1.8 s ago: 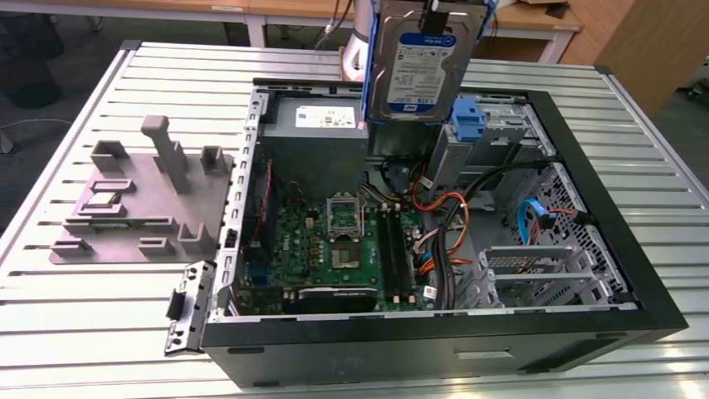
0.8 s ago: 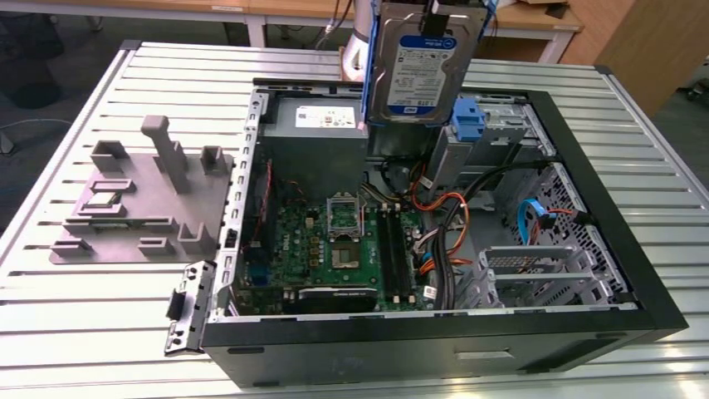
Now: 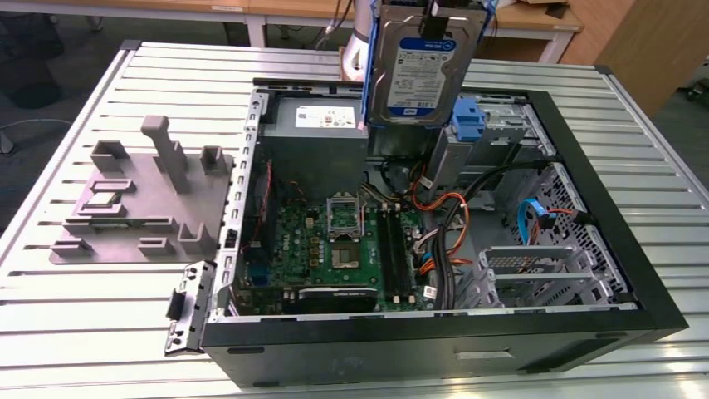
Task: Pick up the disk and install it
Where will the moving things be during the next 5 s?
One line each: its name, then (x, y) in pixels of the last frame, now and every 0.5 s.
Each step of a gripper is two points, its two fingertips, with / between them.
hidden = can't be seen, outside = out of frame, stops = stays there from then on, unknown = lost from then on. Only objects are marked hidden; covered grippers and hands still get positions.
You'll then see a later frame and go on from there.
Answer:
hard drive in blue caddy: (422, 62) (422, 63) (422, 64) (422, 65) (423, 68) (425, 72) (427, 76) (427, 78) stops
gripper: (424, 24)/(428, 37) (424, 25)/(428, 39) (424, 25)/(428, 39) (424, 27)/(428, 41) (425, 31)/(429, 45) (427, 35)/(431, 50) (428, 40)/(432, 54) (429, 43)/(433, 58) stops

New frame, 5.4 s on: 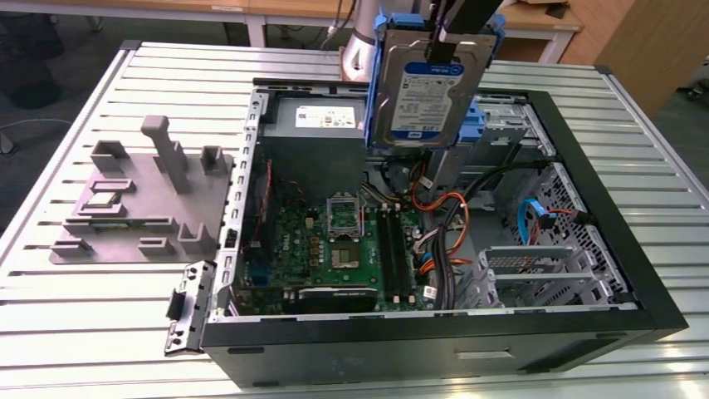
hard drive in blue caddy: (430, 82) (434, 84) (437, 87) (438, 90) (440, 94) (441, 99) (443, 103) (444, 107) (444, 110) (445, 114) (446, 116)
gripper: (430, 47)/(435, 62) (435, 49)/(440, 64) (438, 51)/(443, 66) (439, 54)/(444, 70) (441, 59)/(446, 75) (442, 65)/(447, 81) (443, 69)/(448, 86) (444, 72)/(449, 89) (444, 75)/(450, 92) (445, 78)/(450, 95) (446, 81)/(451, 99)

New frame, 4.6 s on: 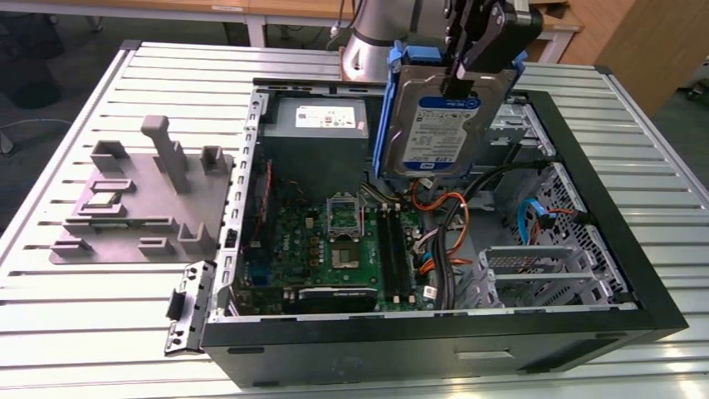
hard drive in blue caddy: (445, 114) (446, 117) (447, 119) (447, 121) (448, 124) (449, 129) (450, 134) (451, 139) (452, 143) (454, 147) (455, 150)
gripper: (445, 79)/(451, 96) (446, 82)/(451, 99) (446, 84)/(452, 102) (447, 87)/(452, 104) (447, 90)/(453, 108) (449, 95)/(455, 114) (450, 100)/(456, 119) (451, 104)/(457, 124) (453, 109)/(459, 129) (454, 113)/(460, 134) (455, 116)/(461, 137)

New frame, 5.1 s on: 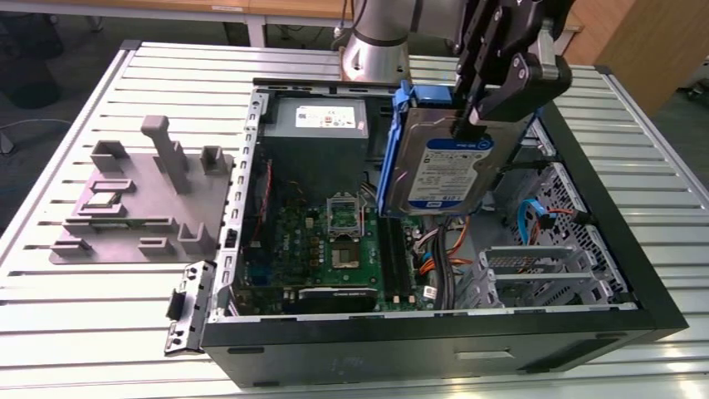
hard drive in blue caddy: (455, 151) (457, 154) (458, 156) (458, 156) (461, 157) (467, 157) (470, 162) (472, 167) (475, 173) (477, 182) (479, 186)
gripper: (455, 117)/(461, 138) (456, 120)/(462, 141) (457, 123)/(463, 145) (457, 124)/(464, 145) (459, 124)/(465, 145) (466, 124)/(473, 145) (469, 127)/(476, 149) (471, 135)/(479, 157) (474, 143)/(482, 166) (477, 151)/(485, 175) (478, 154)/(486, 178)

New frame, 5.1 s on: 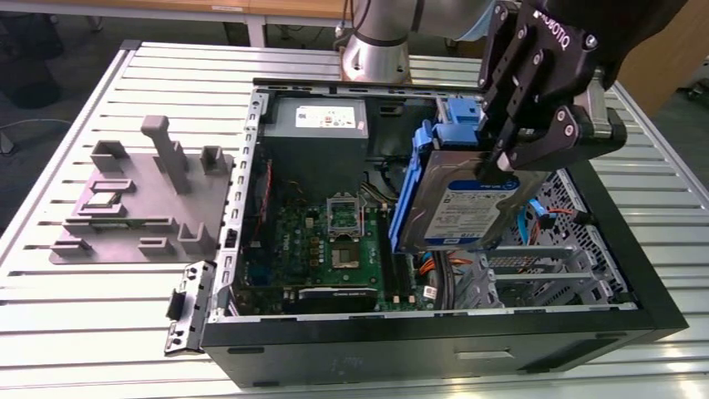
hard drive in blue caddy: (479, 186) (481, 183) (488, 182) (498, 182) (513, 182) (528, 183) (540, 185) (549, 188) (561, 190) (572, 193) (580, 198)
gripper: (478, 154)/(486, 178) (479, 151)/(488, 175) (483, 149)/(492, 174) (495, 150)/(504, 174) (510, 150)/(519, 175) (525, 151)/(536, 175) (538, 153)/(549, 178) (549, 156)/(560, 181) (560, 158)/(572, 183) (570, 160)/(582, 185) (578, 165)/(592, 190)

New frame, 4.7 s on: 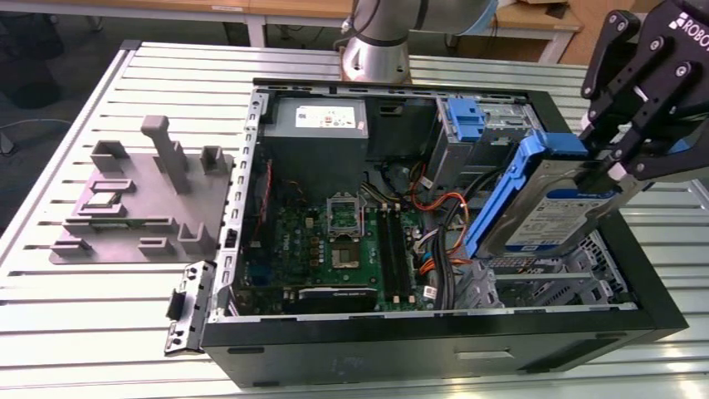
hard drive in blue caddy: (576, 194) (582, 200) (588, 205) (594, 206) (600, 207) stops
gripper: (573, 161)/(586, 186) (581, 168)/(594, 193) (587, 173)/(601, 199) (593, 173)/(608, 199) (602, 174)/(617, 200) stops

